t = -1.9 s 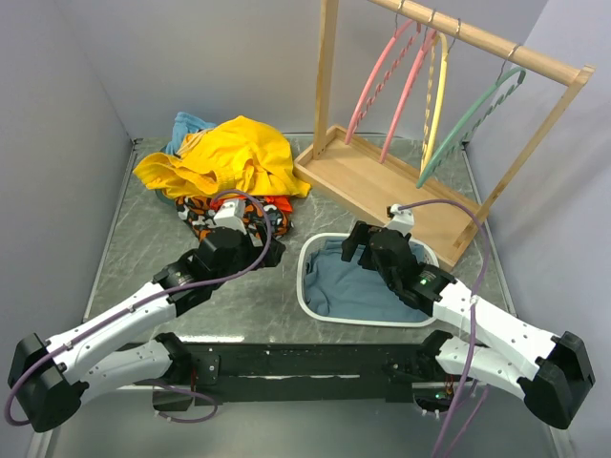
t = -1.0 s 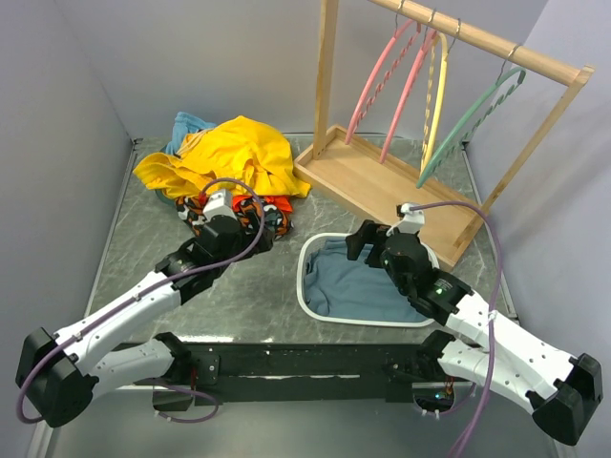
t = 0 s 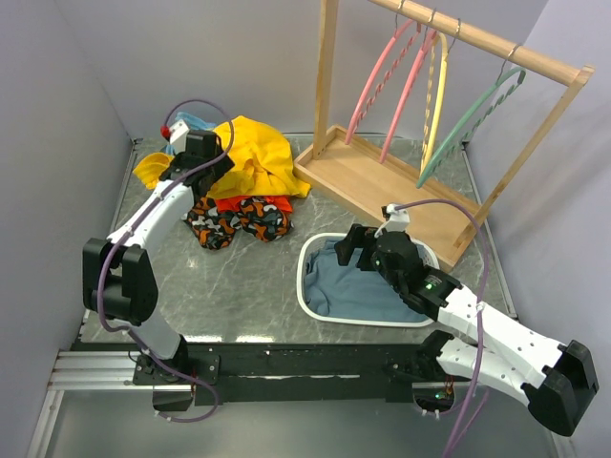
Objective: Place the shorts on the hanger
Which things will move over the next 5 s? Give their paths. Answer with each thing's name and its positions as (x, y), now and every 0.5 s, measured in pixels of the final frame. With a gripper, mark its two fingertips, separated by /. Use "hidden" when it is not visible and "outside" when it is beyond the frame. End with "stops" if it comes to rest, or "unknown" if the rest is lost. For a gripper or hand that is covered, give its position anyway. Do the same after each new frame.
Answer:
yellow shorts: (229, 160) (229, 160) (231, 156) (262, 184) (252, 204) (254, 207) (253, 206) (253, 206) (252, 203) (253, 195) (241, 171)
orange garment: (250, 194) (250, 194) (250, 192) (236, 167) (227, 162) (227, 162) (227, 162) (227, 162) (227, 162) (227, 162) (229, 177)
robot's left gripper: (205, 178)/(224, 163) (225, 172)/(225, 172) (201, 126)/(201, 126) (256, 180)/(256, 180) (276, 236)/(296, 234) (219, 237)/(242, 224) (190, 263)/(205, 246) (187, 260)/(201, 242) (194, 240)/(194, 240) (188, 219)/(188, 219) (141, 132)/(141, 132)
robot's right gripper: (337, 245)/(366, 247) (329, 237)/(358, 238) (321, 231)/(351, 229) (316, 231)/(347, 228) (310, 244)/(340, 239) (276, 258)/(305, 243) (274, 274)/(297, 253) (276, 274)/(296, 252) (278, 275)/(297, 252) (287, 268)/(291, 263) (286, 179)/(286, 179)

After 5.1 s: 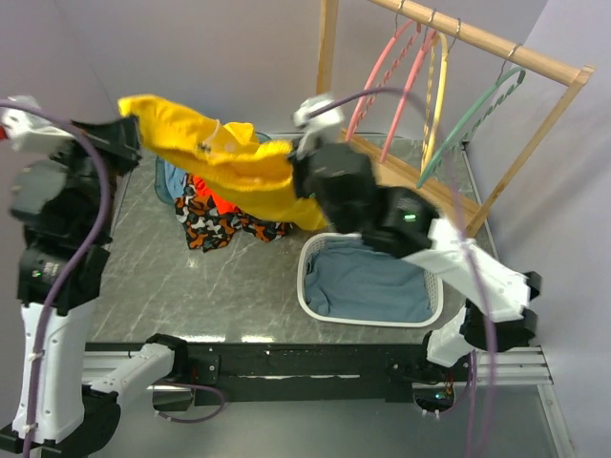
yellow shorts: (239, 167) (229, 172) (243, 218) (250, 238) stops
green hanger: (474, 120) (474, 120) (474, 120) (474, 120) (474, 120) (474, 120) (484, 124) (481, 122) (472, 134) (444, 144) (407, 155)
orange garment: (229, 179) hidden (234, 165) stops
robot's left gripper: (134, 115)/(134, 115) (145, 79)/(145, 79) (212, 219)/(212, 219) (218, 213)/(218, 213) stops
robot's right gripper: (294, 157)/(294, 157) (319, 115)/(319, 115) (310, 228)/(322, 224) (340, 164)/(372, 163) (436, 149)/(464, 164) (439, 131)/(458, 145) (457, 136)/(458, 136) (451, 139)/(452, 139) (447, 160)/(449, 161) (436, 198)/(437, 198) (409, 214)/(409, 213)

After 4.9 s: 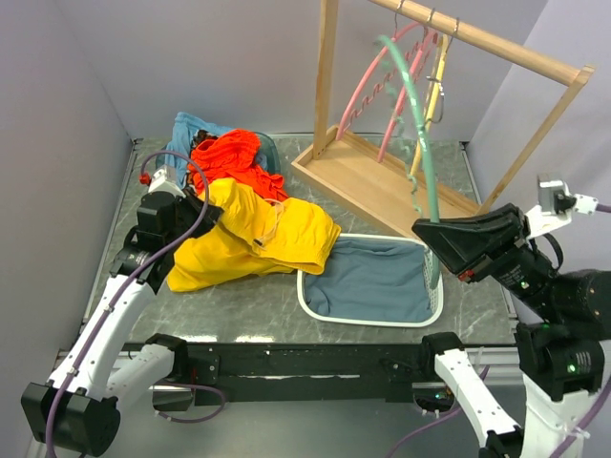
yellow shorts: (251, 238) (250, 237) (248, 235) (247, 234) (247, 234) (247, 234) (247, 234) (246, 234) (245, 234) (244, 232) (241, 230)
green hanger: (419, 153) (326, 170) (317, 241) (296, 265) (294, 268) (288, 270) (289, 270) (281, 268) (262, 264) (263, 254) (261, 242)
robot's left gripper: (219, 210)/(220, 210) (212, 212)/(213, 211) (210, 204)/(210, 203) (211, 202)/(212, 202) (210, 200)/(211, 200) (210, 200)/(210, 199) (210, 199)/(210, 199) (212, 203)/(212, 202) (214, 203)/(215, 203) (208, 206)/(219, 199) (178, 192)/(204, 175)
robot's right gripper: (414, 215)/(415, 214) (343, 212)/(343, 211) (323, 263)/(323, 263) (310, 290)/(310, 290) (300, 287)/(301, 287) (298, 295)/(299, 294) (293, 293)/(294, 292) (289, 291)/(290, 290) (270, 294)/(271, 292) (270, 278)/(271, 277) (269, 268)/(269, 267)

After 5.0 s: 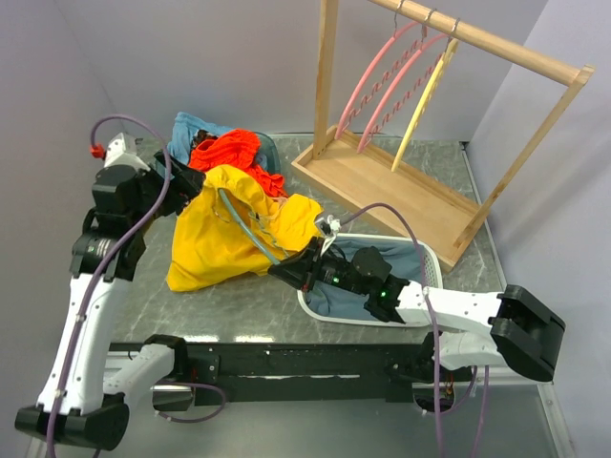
green hanger: (261, 241) (260, 228) (265, 228) (265, 228) (265, 229) (234, 238) (238, 235) (247, 225) (248, 224) (244, 222) (241, 216)
robot's left gripper: (176, 190)/(202, 174) (180, 194)/(201, 190) (228, 205)/(248, 206) (222, 195)/(236, 194) (233, 186)/(233, 186) (220, 187)/(220, 187) (213, 186)/(213, 186) (214, 178)/(214, 178) (211, 177)/(211, 177) (200, 172)/(200, 172) (191, 165)/(191, 165)
robot's right gripper: (269, 267)/(270, 266) (265, 249)/(266, 248) (261, 239)/(261, 239) (262, 240)/(262, 240) (261, 240)/(262, 239) (283, 225)/(295, 220) (293, 256)/(313, 251) (287, 246)/(308, 240) (288, 250)/(304, 244) (295, 238)/(295, 238) (302, 234)/(302, 234)

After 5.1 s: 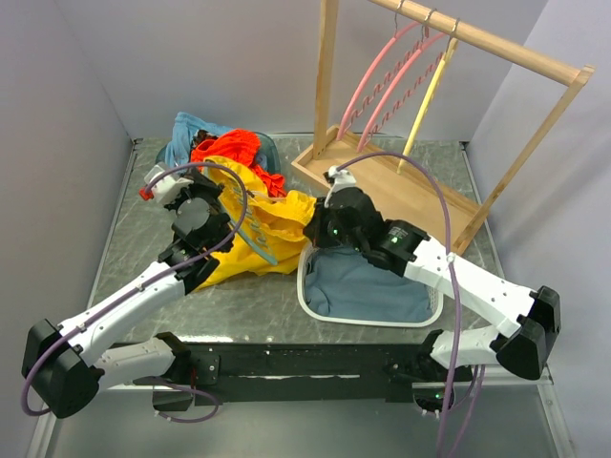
yellow shorts: (246, 224) (246, 223) (244, 221) (240, 221) (239, 222) (240, 224) (239, 227) (242, 228) (242, 222) (228, 214) (226, 220)
green hanger: (241, 216) (238, 220) (243, 212) (249, 205) (254, 204) (259, 204) (262, 207) (250, 189) (229, 166) (217, 157) (219, 171)
robot's left gripper: (191, 166)/(191, 166) (184, 170)/(184, 170) (192, 163)/(192, 163) (195, 155)/(195, 155) (201, 151)/(201, 151) (203, 150)/(203, 150) (205, 150)/(205, 150) (207, 143)/(207, 143) (207, 153)/(207, 153) (191, 130)/(191, 130) (202, 133)/(202, 133)
robot's right gripper: (305, 231)/(305, 231) (308, 229)/(308, 229) (298, 238)/(298, 238) (293, 244)/(293, 244) (294, 246)/(294, 246) (296, 245)/(296, 245) (287, 239)/(287, 239) (275, 216)/(275, 216) (255, 165)/(255, 165) (244, 173)/(245, 173) (249, 202)/(271, 191)

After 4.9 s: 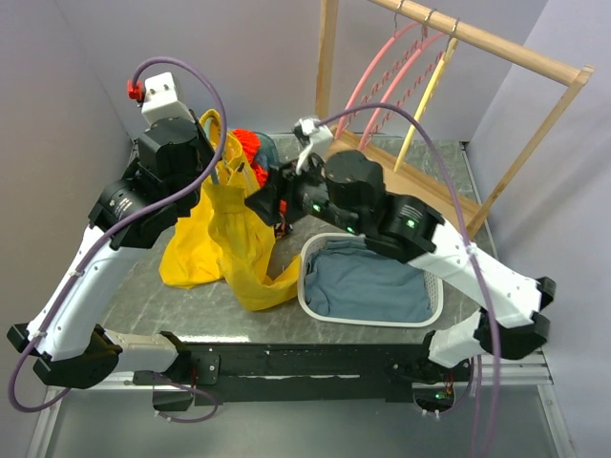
yellow shorts: (226, 220) (226, 220) (231, 228) (233, 229) (232, 226) (234, 227) (235, 230) (243, 229) (256, 237) (304, 261) (332, 285)
green hanger: (219, 171) (222, 172) (234, 183) (238, 186) (236, 184) (239, 183) (249, 181) (263, 185) (290, 192) (338, 189) (376, 210)
robot's left gripper: (202, 133)/(202, 133) (207, 131)/(207, 131) (219, 147)/(221, 147) (224, 150)/(224, 150) (217, 147)/(217, 147) (222, 149)/(222, 149) (231, 150)/(231, 150) (239, 154)/(245, 153) (212, 154)/(244, 151) (197, 159)/(224, 157) (218, 158)/(245, 156)
robot's right gripper: (246, 199)/(268, 189) (223, 239)/(257, 214) (251, 243)/(268, 230) (256, 245)/(273, 231) (245, 234)/(278, 212) (233, 232)/(267, 213) (246, 233)/(264, 224) (274, 233)/(278, 232) (302, 234)/(306, 232) (358, 236)/(361, 234) (397, 259)/(400, 258)

